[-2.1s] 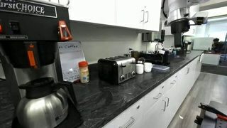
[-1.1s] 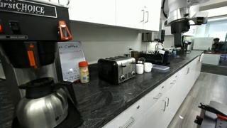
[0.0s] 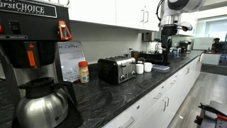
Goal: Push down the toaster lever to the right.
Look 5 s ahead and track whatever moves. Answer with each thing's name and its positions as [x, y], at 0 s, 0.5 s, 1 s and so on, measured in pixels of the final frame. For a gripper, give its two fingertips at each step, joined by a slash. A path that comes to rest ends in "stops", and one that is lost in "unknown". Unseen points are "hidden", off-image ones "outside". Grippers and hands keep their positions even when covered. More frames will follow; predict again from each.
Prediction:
black toaster lever: [134, 63] [134, 63] [134, 63] [134, 63] [134, 63] [134, 63] [134, 64] [134, 68] [134, 67] [134, 64] [134, 63]
gripper: [167, 53]/[164, 54] [157, 55]/[154, 56] [146, 58]/[145, 59] [139, 60]/[139, 60] [136, 60]/[136, 61] [136, 63]/[136, 63] [136, 64]/[136, 64] [136, 67]/[136, 67] [136, 68]/[136, 68] [136, 68]/[136, 68] [141, 61]/[141, 61]

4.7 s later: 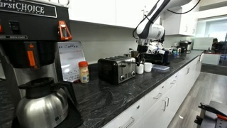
gripper: [138, 66]/[138, 66] [144, 57]/[144, 57] [151, 57]/[151, 57] [155, 58]/[155, 58] [151, 64]/[151, 64] [151, 66]/[150, 63] [154, 67]/[151, 61] [149, 71]/[146, 64] [148, 71]/[145, 64] [146, 72]/[143, 66] [142, 75]/[140, 70]

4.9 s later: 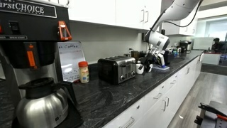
gripper: [143, 75]/[140, 70] [139, 74]/[137, 69] [137, 73]/[135, 69] [137, 74]/[135, 71] [137, 75]/[134, 73] [136, 75]/[133, 73] [137, 74]/[133, 72] stops

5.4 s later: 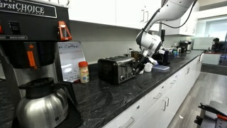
gripper: [138, 74]/[134, 73] [137, 73]/[133, 73] [137, 73]/[133, 73] [137, 74]/[132, 74] [136, 75]/[133, 75] [135, 76]/[134, 76] [135, 76]/[134, 76] [135, 75]/[134, 76] [136, 75]/[135, 77] [138, 72]/[137, 77] [146, 68]/[144, 73]

